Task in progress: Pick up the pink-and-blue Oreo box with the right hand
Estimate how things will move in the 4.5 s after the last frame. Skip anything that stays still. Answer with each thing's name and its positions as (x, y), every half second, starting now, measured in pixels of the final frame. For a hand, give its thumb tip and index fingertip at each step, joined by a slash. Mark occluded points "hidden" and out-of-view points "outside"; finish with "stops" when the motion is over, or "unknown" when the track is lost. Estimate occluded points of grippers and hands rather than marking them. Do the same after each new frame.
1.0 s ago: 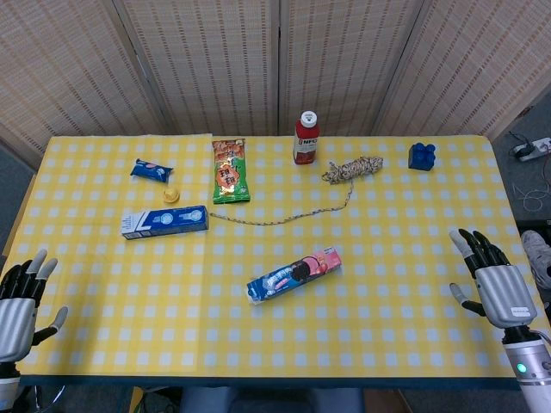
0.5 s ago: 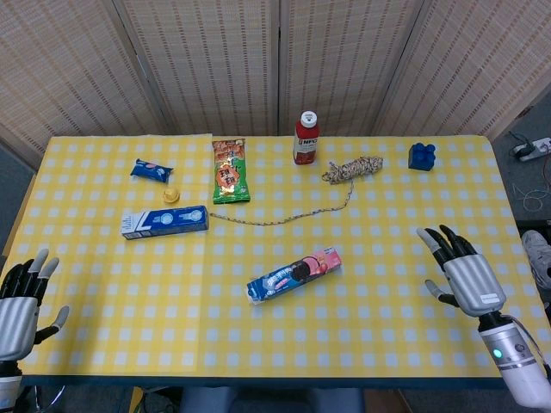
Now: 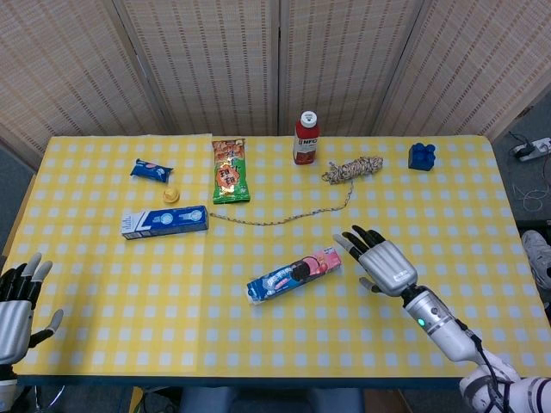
pink-and-blue Oreo box: (294, 275) (294, 275) (294, 275) (298, 268) (312, 255) (326, 237) (332, 221) (324, 210) (306, 206) (290, 240)
right robot hand: (361, 280)/(334, 236) (333, 275)/(304, 238) (327, 277)/(304, 250) (334, 271)/(313, 245) (340, 250)/(319, 230) (337, 236)/(317, 221) (335, 223)/(314, 207) (330, 213)/(309, 193) (320, 211)/(298, 185) (313, 237)/(287, 212)

